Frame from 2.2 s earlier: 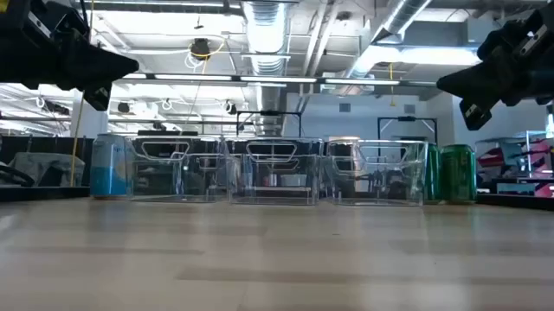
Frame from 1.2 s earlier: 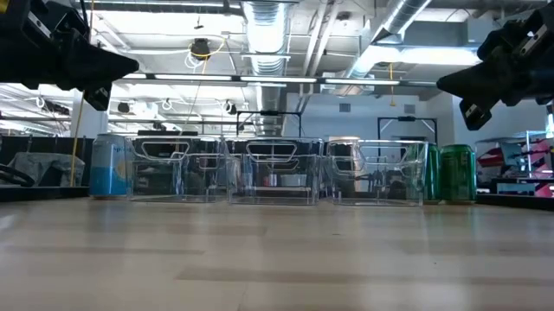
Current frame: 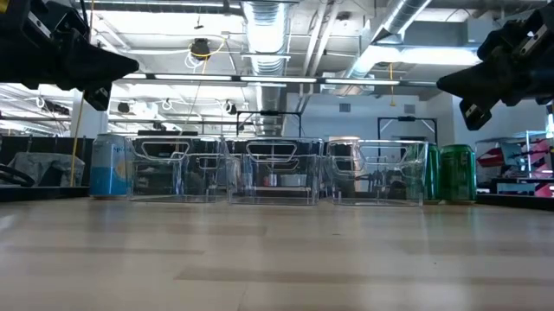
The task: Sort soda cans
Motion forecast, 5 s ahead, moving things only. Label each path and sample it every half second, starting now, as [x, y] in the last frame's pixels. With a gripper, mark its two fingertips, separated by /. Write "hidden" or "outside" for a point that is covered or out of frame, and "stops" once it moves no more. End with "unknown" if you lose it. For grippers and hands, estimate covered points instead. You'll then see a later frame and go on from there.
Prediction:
robot's left gripper: [137, 77]/[137, 77] [138, 72]/[138, 72] [138, 72]/[138, 72] [144, 68]/[140, 59] [144, 44]/[136, 14] [135, 40]/[139, 18] [133, 54]/[145, 39] [100, 89]/[128, 84] [101, 116]/[132, 121] [100, 138]/[130, 143] [101, 161]/[127, 166]
robot's right gripper: [440, 86]/[438, 89] [439, 77]/[437, 80] [450, 5]/[447, 9] [450, 4]/[447, 8] [443, 8]/[438, 23] [414, 41]/[416, 59] [393, 53]/[398, 75] [397, 40]/[399, 65] [397, 44]/[399, 66] [399, 50]/[402, 73] [401, 56]/[405, 78]

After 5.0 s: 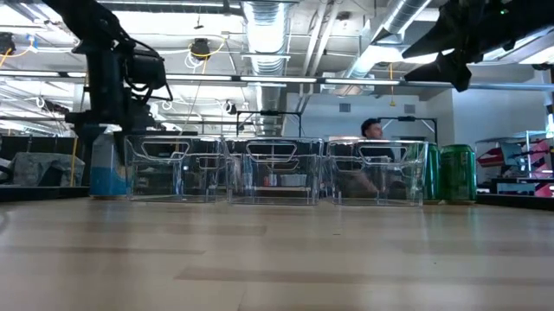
blue and white soda can: [111, 166] [115, 146] [119, 126] [172, 110] [195, 142] [192, 163] [189, 168] stops
robot's left gripper: [101, 161]/[127, 166] [104, 156]/[125, 159] [114, 116]/[135, 113] [170, 93]/[189, 88] [189, 139]/[205, 142] [185, 157]/[201, 161] [182, 152]/[203, 157] [198, 82]/[216, 79] [201, 56]/[207, 36] [211, 70]/[203, 50] [233, 36]/[226, 16]
robot's right gripper: [401, 56]/[405, 78] [401, 56]/[404, 78] [401, 56]/[404, 78] [397, 49]/[400, 72] [397, 75]/[402, 94] [394, 83]/[399, 101] [390, 76]/[395, 95] [394, 64]/[394, 85] outside/[411, 36] [510, 6]/[496, 59] [525, 21]/[522, 59]

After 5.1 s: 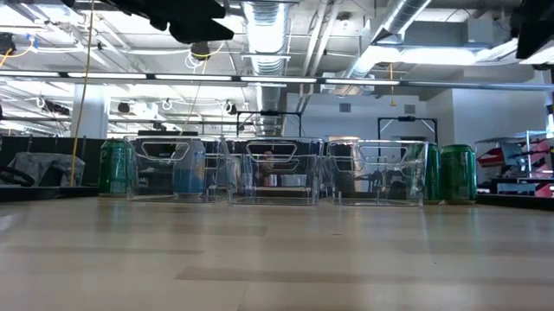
blue and white soda can: hidden hidden hidden hidden hidden hidden hidden hidden [450, 155] [338, 154] [274, 155]
robot's left gripper: [234, 34]/[227, 14] [230, 49]/[223, 25] [229, 52]/[223, 28] [226, 59]/[219, 36] [226, 59]/[219, 36] [225, 60]/[219, 36] [226, 59]/[220, 35] [226, 57]/[220, 34] [221, 65]/[213, 44] [217, 65]/[202, 39] [217, 77]/[193, 56]
robot's right gripper: [537, 21]/[526, 57] outside outside outside outside outside outside outside [449, 107]/[434, 121] [345, 114]/[328, 110] [274, 112]/[268, 111]

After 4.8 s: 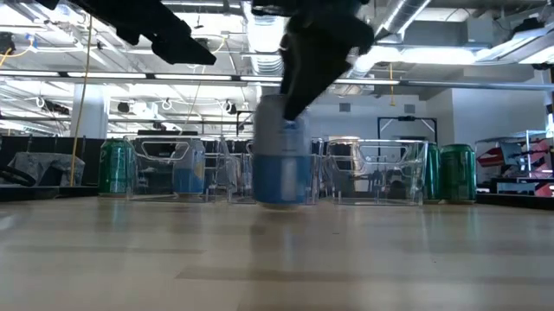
blue and white soda can: [281, 152] [263, 159] [263, 159] [268, 159] [274, 159] [279, 159] [260, 150] [242, 141] [223, 132] [219, 150] [216, 168]
robot's left gripper: [216, 63]/[193, 37] [221, 76]/[199, 53] [254, 102]/[241, 90] [267, 129]/[265, 123] [272, 127]/[269, 120] [280, 130]/[279, 123] [240, 49]/[240, 35] [214, 51]/[222, 45] [222, 106]/[234, 106] [224, 135]/[236, 138] [219, 143]/[234, 147]
robot's right gripper: [287, 116]/[280, 109] [269, 111]/[266, 114] [305, 77]/[300, 92] [355, 68]/[354, 92] [354, 54]/[356, 82] [355, 51]/[358, 80] [358, 50]/[360, 76] [351, 59]/[357, 79] [355, 76]/[363, 90] stops

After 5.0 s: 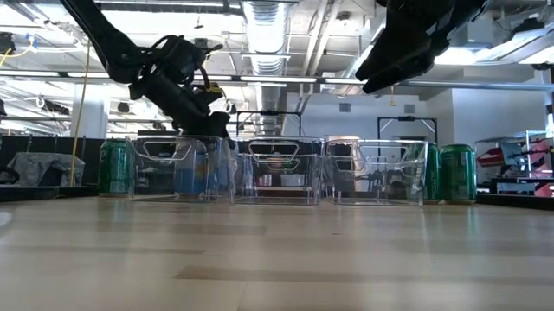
robot's left gripper: [219, 143]/[234, 147] [218, 109]/[236, 111] [196, 91]/[208, 83] [212, 93]/[215, 77] [226, 76]/[222, 53] [228, 69]/[223, 48] [228, 68]/[223, 47] [227, 69]/[223, 49] [227, 71]/[222, 51] stops
robot's right gripper: [356, 78]/[364, 91] [356, 79]/[365, 91] [434, 116]/[441, 124] outside outside outside outside outside outside outside outside

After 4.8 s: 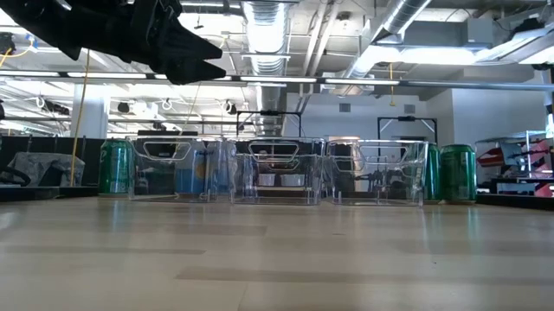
blue and white soda can: hidden [545, 152] [388, 148] [331, 141] [315, 149] [319, 156] [319, 156] [319, 156] [312, 124] [260, 54] [212, 72]
robot's left gripper: [226, 73]/[223, 55] [225, 74]/[220, 55] [231, 76]/[221, 54] [264, 69]/[251, 47] [269, 77]/[254, 56] [279, 74]/[265, 48] [323, 115]/[321, 100] [332, 127]/[332, 118] [325, 102]/[328, 91] [267, 29]/[268, 10] [212, 49]/[220, 39]
robot's right gripper: outside [529, 108]/[524, 124] [389, 116]/[391, 128] [333, 114]/[324, 120] [314, 108]/[304, 116] [328, 39]/[325, 65] [382, 23]/[388, 31] [399, 16]/[411, 21] outside/[395, 3] [380, 9]/[391, 13] [373, 29]/[384, 27]

